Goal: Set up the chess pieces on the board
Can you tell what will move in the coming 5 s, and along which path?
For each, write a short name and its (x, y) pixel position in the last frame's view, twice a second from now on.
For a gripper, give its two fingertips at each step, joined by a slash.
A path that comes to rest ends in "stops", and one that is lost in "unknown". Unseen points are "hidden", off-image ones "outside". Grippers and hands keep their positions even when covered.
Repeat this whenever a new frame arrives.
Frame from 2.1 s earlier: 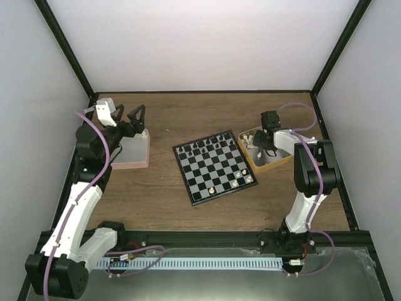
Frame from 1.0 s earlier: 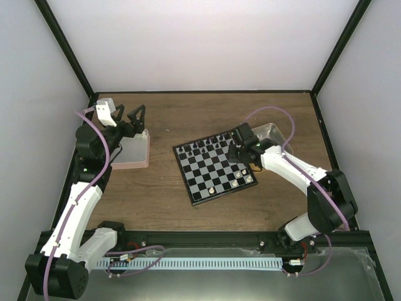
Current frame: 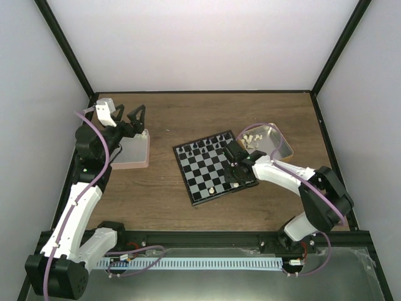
robot's right gripper: (231, 177)/(232, 177) (228, 176)/(233, 176) (228, 174)/(235, 174) (231, 181)/(238, 181) (232, 182)/(236, 182) (232, 182)/(236, 182) (232, 177)/(239, 177) (252, 144)/(259, 146) (256, 140)/(261, 141) (256, 143)/(259, 144) (258, 138)/(260, 138)

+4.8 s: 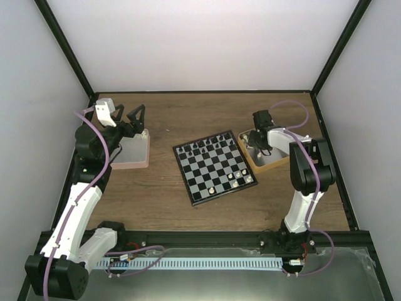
robot's right gripper: (258, 142)/(259, 143) (248, 133)/(249, 134) (226, 165)/(227, 165) (221, 178)/(222, 178) (222, 179)/(223, 179) (221, 179)/(224, 178) (218, 162)/(226, 161) (257, 133)/(265, 137) (261, 134)/(266, 135) stops

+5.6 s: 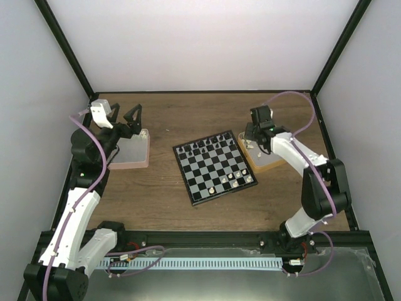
robot's right gripper: (253, 132)/(255, 132) (229, 151)/(230, 151) (214, 175)/(215, 175) (212, 176)/(214, 176) (215, 181)/(217, 180) (214, 179)/(216, 179) (215, 180)/(217, 179) (217, 175)/(221, 173) (222, 179)/(226, 178) stops

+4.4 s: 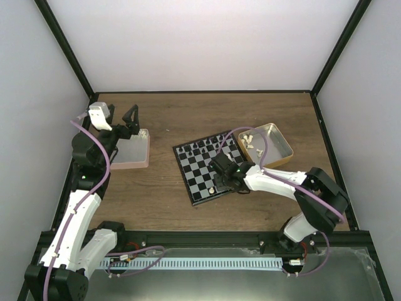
robot's right gripper: (222, 180)/(224, 180) (221, 179)/(223, 179) (221, 179)/(225, 179) (224, 166)/(230, 166) (257, 145)/(263, 146) (258, 151)/(262, 152) (259, 152)/(261, 153) (258, 143)/(260, 143) (213, 156)/(214, 156) (206, 175)/(207, 175) (208, 181)/(209, 180)

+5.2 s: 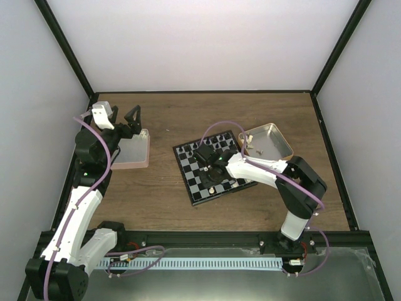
white chess piece: (250, 138) (250, 138) (250, 138) (250, 138) (250, 138) hidden hidden hidden hidden hidden (239, 137)
robot's left gripper: (117, 107)/(139, 106) (117, 107)/(139, 106) (117, 107)/(139, 107) (116, 107)/(139, 107) (116, 107)/(138, 107) (116, 107)/(138, 107) (116, 107)/(138, 107) (116, 107)/(139, 107) (117, 107)/(139, 107) (127, 107)/(147, 108) (180, 120)/(199, 124)
robot's right gripper: (208, 181)/(209, 180) (206, 182)/(211, 180) (205, 174)/(208, 173) (205, 177)/(206, 177) (206, 181)/(207, 180) (200, 157)/(203, 156) (252, 136)/(260, 139) (250, 136)/(256, 139) (251, 136)/(254, 137) (255, 131)/(257, 133) (235, 137)/(237, 140)

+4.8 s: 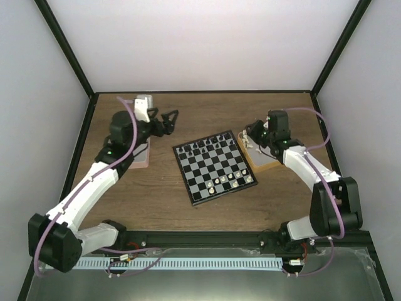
white chess piece: (244, 132) (227, 147) (220, 153) (220, 153) hidden hidden hidden hidden hidden (204, 193) (204, 193)
robot's left gripper: (158, 109)/(178, 111) (208, 147)/(222, 151) (219, 155)/(224, 156) (220, 154)/(221, 154) (212, 168)/(213, 168) (201, 193)/(202, 194) (201, 193)/(202, 193) (201, 193)/(204, 195) (199, 179)/(208, 184) (194, 154)/(205, 157) (196, 157)/(207, 159)
robot's right gripper: (246, 127)/(248, 129) (222, 149)/(223, 152) (221, 150)/(221, 154) (221, 150)/(222, 154) (226, 143)/(233, 152) (239, 145)/(249, 152) (242, 145)/(253, 153) (243, 145)/(254, 152) (247, 145)/(258, 152) (250, 137)/(256, 140) (245, 136)/(251, 137)

